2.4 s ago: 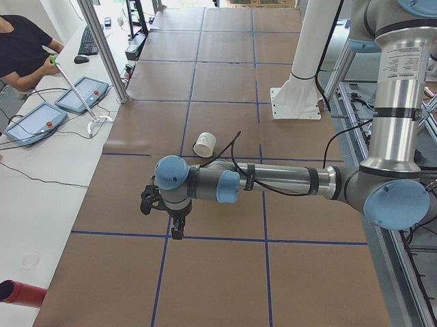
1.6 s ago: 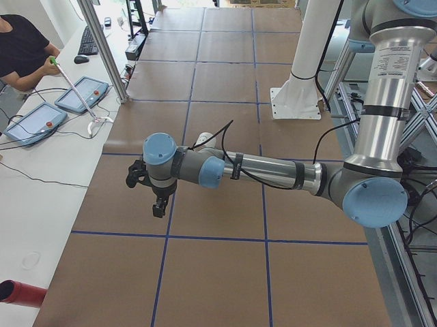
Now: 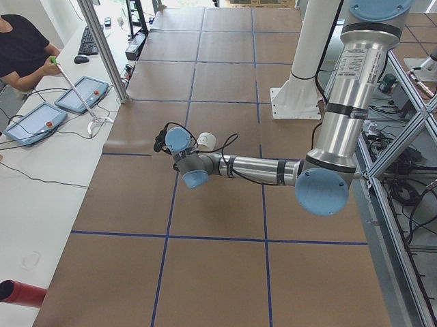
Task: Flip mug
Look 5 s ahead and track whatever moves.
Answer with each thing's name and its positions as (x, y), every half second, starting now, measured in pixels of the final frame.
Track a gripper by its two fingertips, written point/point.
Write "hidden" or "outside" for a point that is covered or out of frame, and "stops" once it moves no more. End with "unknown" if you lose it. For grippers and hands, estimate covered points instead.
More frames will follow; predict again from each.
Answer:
white mug with black handle: (204, 145) (204, 145) (204, 145) (204, 145) (204, 145) (204, 145) (204, 145) (205, 143) (205, 138) (206, 128) (206, 117)
robot gripper: (179, 163)/(178, 158) (186, 159)/(185, 153) (193, 154)/(192, 148) (199, 150)/(199, 144) (200, 149)/(200, 143) (201, 147)/(201, 142) (202, 145)/(202, 142) (203, 144)/(203, 141) (203, 139)/(203, 136) (203, 128)/(203, 125) (203, 115)/(203, 113)

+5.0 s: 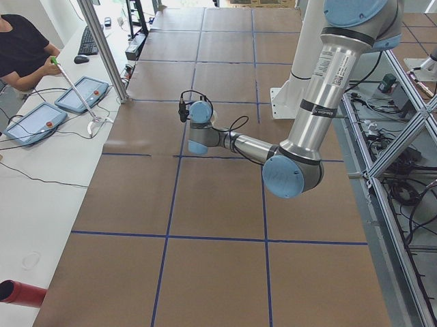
white mug with black handle: (206, 117) hidden hidden (203, 84) (206, 84) (209, 90) (212, 94) stops
robot gripper: (203, 117)/(203, 114) (203, 102)/(203, 99) (204, 88)/(204, 85) (205, 78)/(205, 75) (208, 79)/(208, 76) (211, 85)/(212, 83) (214, 90)/(215, 87) (214, 91)/(215, 88) (206, 96)/(207, 93) (193, 103)/(192, 99) (179, 110)/(178, 106)

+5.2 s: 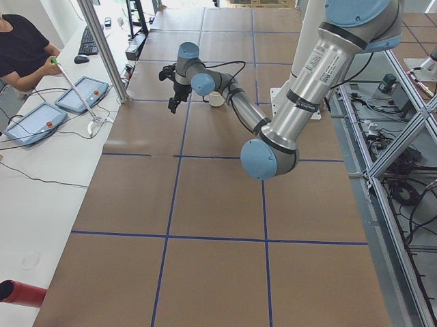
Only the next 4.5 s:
robot gripper: (173, 114)/(171, 109) (163, 155)/(160, 151) (161, 186)/(158, 182) (165, 209)/(162, 205) (169, 232)/(167, 228) (172, 244)/(170, 240) (172, 243)/(170, 239) (171, 242)/(169, 238) stops

